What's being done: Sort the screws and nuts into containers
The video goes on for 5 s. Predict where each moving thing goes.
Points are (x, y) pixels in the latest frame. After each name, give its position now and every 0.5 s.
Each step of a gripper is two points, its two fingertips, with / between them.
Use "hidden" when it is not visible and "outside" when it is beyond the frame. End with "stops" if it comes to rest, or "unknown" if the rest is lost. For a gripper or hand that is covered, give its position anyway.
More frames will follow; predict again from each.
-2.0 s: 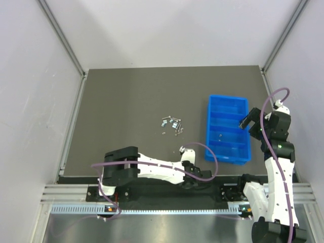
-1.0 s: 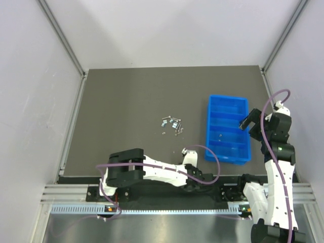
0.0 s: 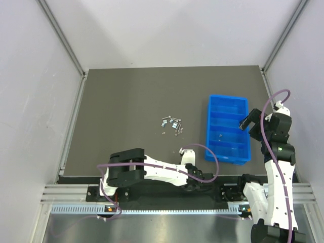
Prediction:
robot's left gripper: (184, 177)/(186, 177) (184, 178)/(186, 178) (190, 171)/(192, 171) (204, 137)/(206, 138) (213, 136)/(214, 136) (209, 126)/(216, 127) (161, 107)/(170, 108) (161, 116)/(167, 120) (164, 116)/(167, 118) (163, 113)/(163, 113) (195, 96)/(195, 96)
robot's right gripper: (241, 122)/(258, 131) (241, 122)/(258, 131) (241, 122)/(258, 132) (242, 123)/(258, 133) (244, 122)/(260, 133) (242, 121)/(259, 130) (238, 115)/(255, 123) (239, 111)/(255, 118) (241, 111)/(258, 119) (248, 109)/(266, 118) (250, 108)/(266, 120)

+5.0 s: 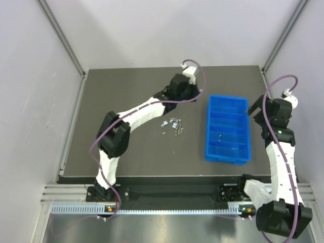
long silver screw: (177, 119) hidden (177, 119) (177, 119) (177, 119) hidden hidden hidden hidden (188, 99) (206, 100)
robot's left gripper: (200, 93)/(200, 93) (220, 102)/(220, 102) (210, 98)/(218, 101) (178, 105)/(186, 107) (169, 112)/(177, 117) (171, 116)/(179, 122) (174, 116)/(181, 120) (177, 115)/(180, 116) (178, 112)/(179, 112) (180, 112)/(180, 112) (211, 95)/(212, 95)
robot's right gripper: (250, 108)/(266, 119) (258, 101)/(275, 114) (261, 100)/(278, 113) (256, 103)/(273, 115) (254, 105)/(271, 116) (253, 107)/(270, 119) (254, 108)/(270, 120) stops

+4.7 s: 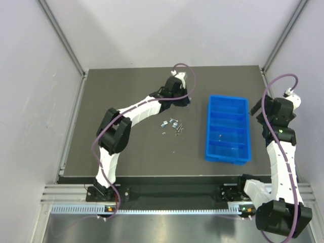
long silver screw: (188, 99) (221, 100) (220, 110) hidden hidden hidden hidden hidden hidden hidden hidden
long silver screw: (174, 120) (174, 120) (174, 120) (174, 120) (174, 120) (174, 120) hidden (174, 120) (174, 116) (213, 89) (221, 99)
robot's left gripper: (189, 102)/(190, 103) (221, 103)/(221, 103) (214, 97)/(223, 100) (169, 95)/(180, 98) (168, 112)/(177, 117) (170, 113)/(178, 119) (171, 115)/(178, 122) (176, 117)/(176, 117) (175, 118)/(175, 118) (214, 91)/(214, 91) (222, 101)/(224, 102)
robot's right gripper: (255, 109)/(272, 121) (255, 109)/(272, 120) (256, 108)/(273, 120) (248, 109)/(265, 120) (248, 109)/(265, 120) (249, 111)/(265, 121) (250, 111)/(266, 122) (251, 112)/(267, 123) (251, 113)/(268, 124) (252, 113)/(268, 125) (264, 100)/(281, 114)

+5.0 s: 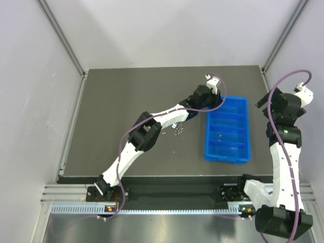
long silver screw: (221, 99) (224, 110) stops
robot's left gripper: (222, 101)/(224, 102) (199, 94)/(209, 97) (177, 115)/(182, 118) (176, 124)/(179, 126) (178, 125)/(180, 126) (178, 126)/(180, 127) (179, 127)/(179, 127) (182, 117)/(182, 117) (208, 95)/(208, 95) (219, 102)/(220, 102) (206, 98)/(214, 101)
robot's right gripper: (264, 100)/(281, 114) (262, 102)/(278, 115) (258, 106)/(275, 118) (257, 108)/(273, 120) (257, 108)/(273, 120) (257, 108)/(274, 120) (257, 108)/(274, 121) (257, 109)/(274, 121) (253, 111)/(269, 123) stops

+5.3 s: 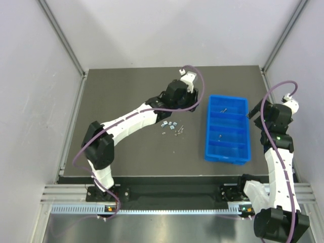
long silver screw: (180, 129) (180, 129) (180, 129) (180, 129) hidden hidden (221, 104) (221, 107) stops
robot's left gripper: (191, 102)/(198, 105) (179, 121)/(183, 123) (177, 128)/(181, 129) (180, 127)/(180, 127) (193, 113)/(193, 113) (221, 93)/(221, 93) (218, 98)/(230, 104) (181, 92)/(197, 95) (150, 117)/(165, 116) (153, 125)/(166, 123) (155, 126)/(164, 124)
robot's right gripper: (252, 111)/(268, 123) (252, 112)/(268, 123) (251, 112)/(268, 124) (251, 112)/(268, 124) (249, 112)/(266, 124) (250, 113)/(266, 124) (248, 113)/(265, 124) (246, 110)/(264, 120) stops

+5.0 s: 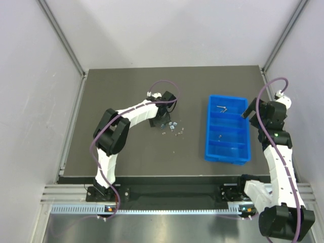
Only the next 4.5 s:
square silver nut: (163, 126) (162, 127) (162, 127) (161, 127) (160, 128) hidden hidden hidden hidden (227, 122)
robot's left gripper: (155, 126)/(164, 123) (154, 127)/(165, 124) (151, 127)/(162, 124) (150, 129)/(161, 124) (152, 130)/(161, 126) (157, 130)/(160, 129) (156, 128)/(159, 128) (195, 101)/(199, 101) (216, 117)/(219, 117) (218, 116)/(223, 117)
robot's right gripper: (246, 111)/(263, 121) (246, 111)/(263, 121) (246, 111)/(263, 121) (246, 111)/(263, 121) (246, 111)/(263, 121) (247, 111)/(264, 121) (247, 111)/(264, 121) (251, 114)/(268, 125) (259, 116)/(275, 130) (257, 115)/(274, 129)

